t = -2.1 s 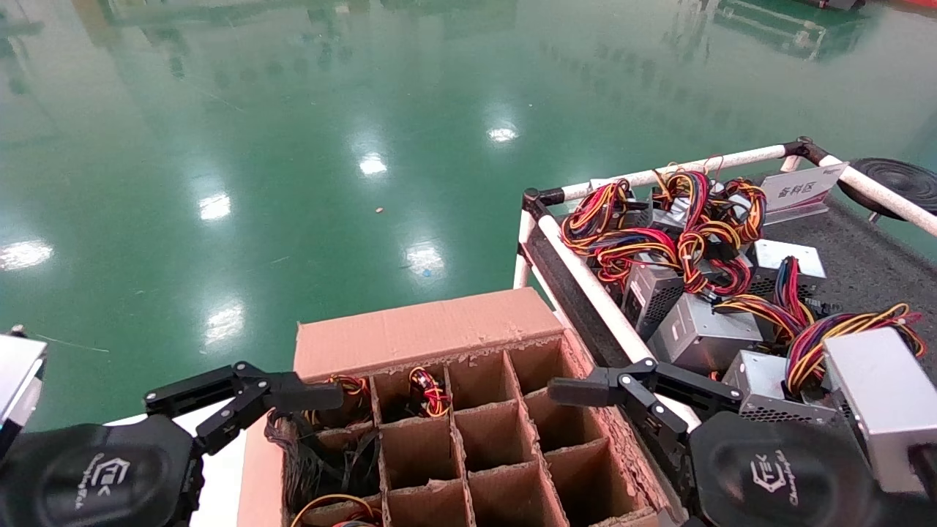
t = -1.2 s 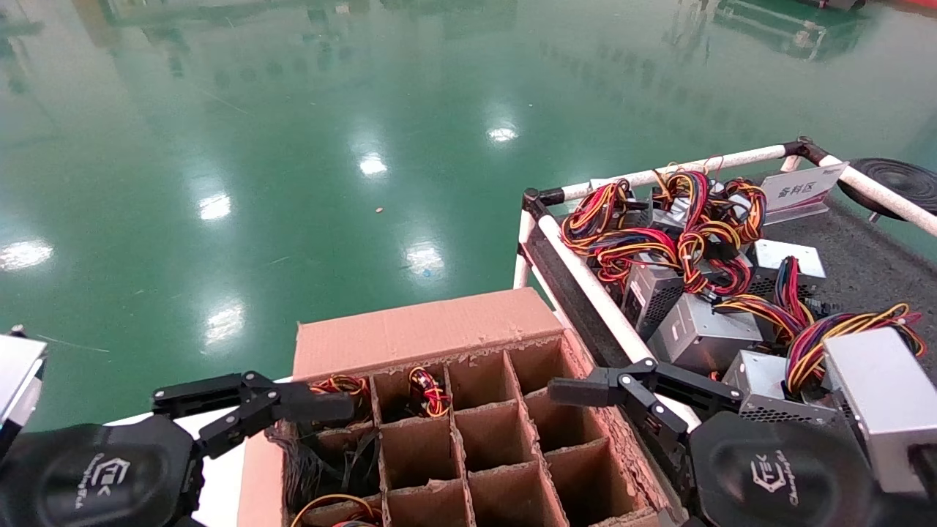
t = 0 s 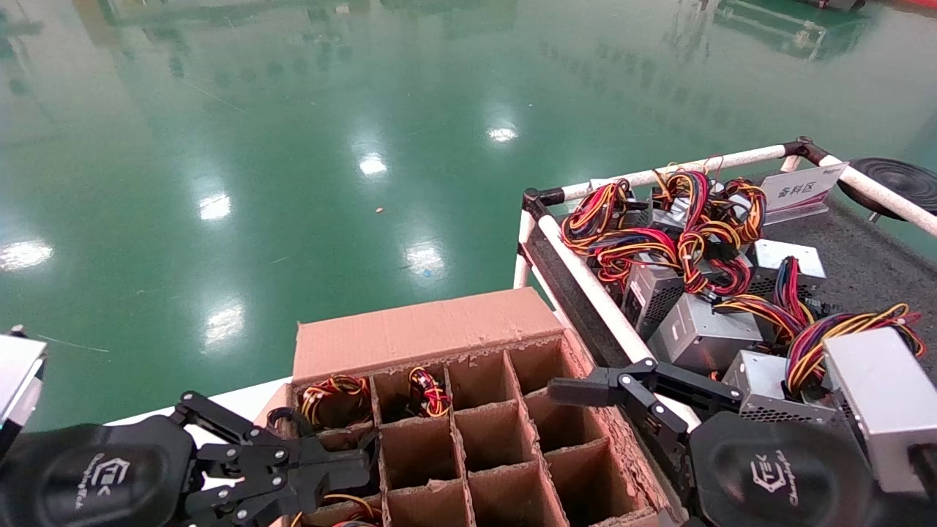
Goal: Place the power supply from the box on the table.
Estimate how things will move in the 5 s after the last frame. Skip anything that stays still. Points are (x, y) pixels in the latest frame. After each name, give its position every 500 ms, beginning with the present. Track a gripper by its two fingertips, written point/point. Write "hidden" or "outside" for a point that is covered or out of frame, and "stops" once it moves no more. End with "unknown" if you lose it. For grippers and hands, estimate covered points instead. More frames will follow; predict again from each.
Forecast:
grey power supply with coloured cables: (420, 413) (420, 413) (420, 413) (420, 413) (420, 413) (420, 413) (420, 413) (419, 413) (417, 383) (415, 332) (558, 167)
robot's left gripper: (290, 479)/(291, 466) (291, 477)/(291, 468) (288, 493)/(291, 454) outside/(283, 428) outside/(271, 413) stops
robot's right gripper: outside/(550, 430) outside/(550, 433) outside/(544, 465) (479, 502)/(503, 428) (427, 448)/(456, 388) (411, 440)/(440, 385) (403, 434)/(429, 391) (410, 422)/(423, 401) (405, 397)/(409, 391) (417, 280)/(420, 277) (586, 33)/(589, 30)

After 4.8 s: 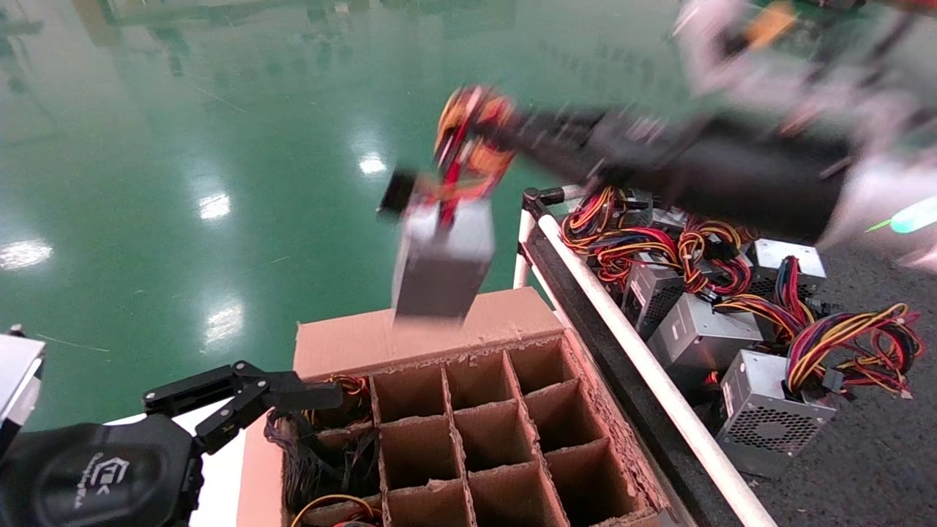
grey power supply with coloured cables: (445, 227) (726, 76) (875, 138) (936, 234) (936, 300) (936, 347) (907, 364) (880, 361) (862, 329) (868, 329) (870, 326)
robot's right gripper: (489, 142)/(492, 139) outside outside outside outside outside outside (921, 297)/(924, 295) (912, 286)/(916, 284) (911, 312)/(915, 311) (907, 315)/(915, 313)

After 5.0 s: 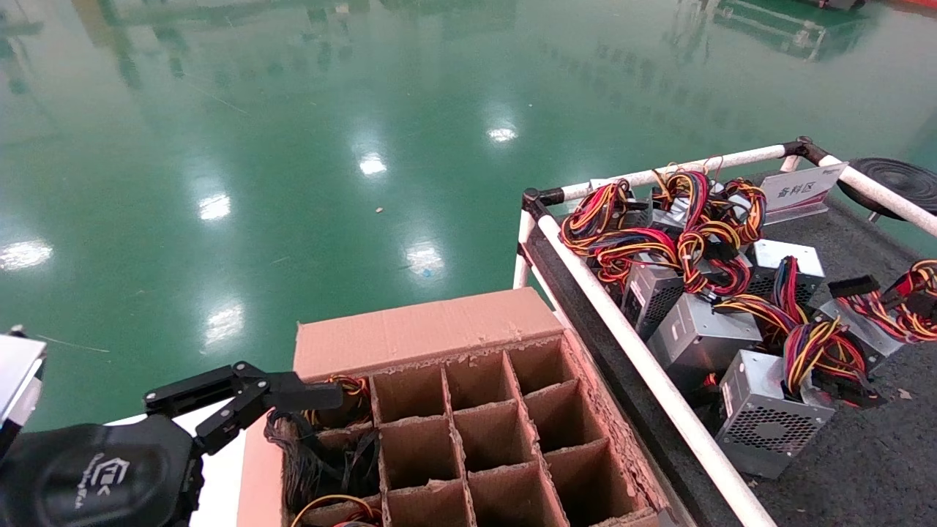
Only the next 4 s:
robot's right gripper: (907, 315)/(915, 313) (903, 322)/(926, 316) (924, 350)/outside (922, 322)/outside (920, 290)/outside (906, 283)/outside (812, 293)/(855, 264) (714, 329)/(744, 283) (629, 401)/(648, 327)

